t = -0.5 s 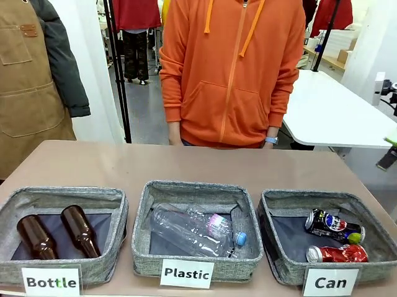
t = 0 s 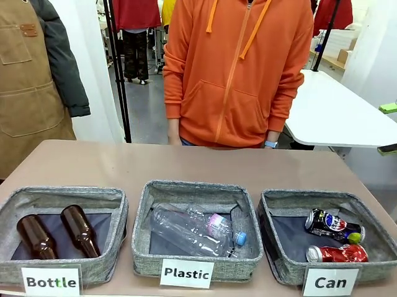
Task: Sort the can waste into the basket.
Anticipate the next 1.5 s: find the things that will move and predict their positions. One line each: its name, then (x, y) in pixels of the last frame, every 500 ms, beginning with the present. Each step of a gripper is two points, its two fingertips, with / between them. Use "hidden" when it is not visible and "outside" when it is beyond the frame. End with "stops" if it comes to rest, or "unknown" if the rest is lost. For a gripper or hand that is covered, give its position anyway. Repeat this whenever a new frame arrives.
robot's right gripper: (377, 148)/(378, 109) (371, 151)/(371, 112) stops

